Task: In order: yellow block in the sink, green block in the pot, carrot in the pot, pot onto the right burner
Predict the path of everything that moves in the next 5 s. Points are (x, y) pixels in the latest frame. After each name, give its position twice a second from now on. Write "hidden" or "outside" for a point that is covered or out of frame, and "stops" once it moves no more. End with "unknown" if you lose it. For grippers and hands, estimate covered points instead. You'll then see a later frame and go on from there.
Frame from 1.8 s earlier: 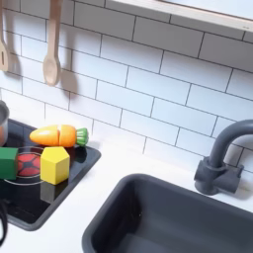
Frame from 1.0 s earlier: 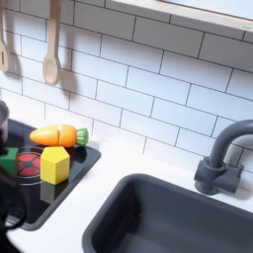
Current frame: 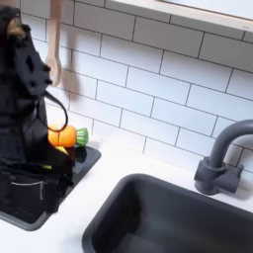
yellow pentagonal block: (55, 165) (55, 165) (55, 165) (56, 166) (60, 166) (60, 167) (61, 165) (65, 160) (94, 175) (130, 196) (141, 209)
gripper: (25, 203) (28, 167) (30, 157) (40, 162) (59, 164) (61, 168) (60, 168) (61, 165) (95, 168) (136, 192) (139, 200)

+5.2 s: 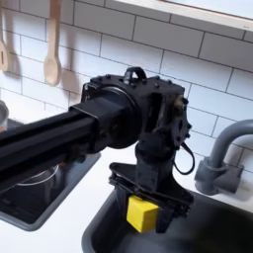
yellow pentagonal block: (143, 213) (144, 233) (143, 242) (143, 247) (144, 249) stops
gripper: (144, 208) (144, 227) (144, 241) (143, 246) (142, 250) (142, 251) (144, 246) (146, 222) (116, 188) (70, 168) (27, 150)

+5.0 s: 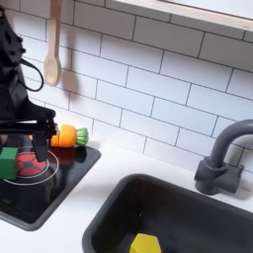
gripper: (27, 150) outside outside outside (2, 147) (3, 146) (2, 149) outside outside outside outside

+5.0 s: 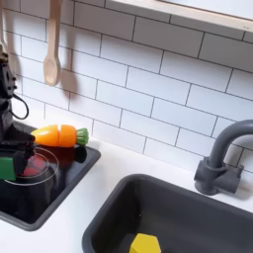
green block: (4, 165) (4, 166) (1, 166) (1, 167) (3, 163) (5, 148) (3, 127) hidden hidden hidden hidden
gripper: outside outside outside outside (1, 172) (3, 160) outside outside outside outside outside

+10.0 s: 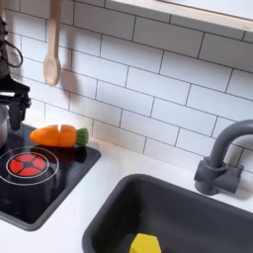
gripper: outside (4, 122) (20, 121) (32, 115) (27, 124) (24, 124) (33, 119) (47, 109) (50, 115) (49, 118) (51, 116)

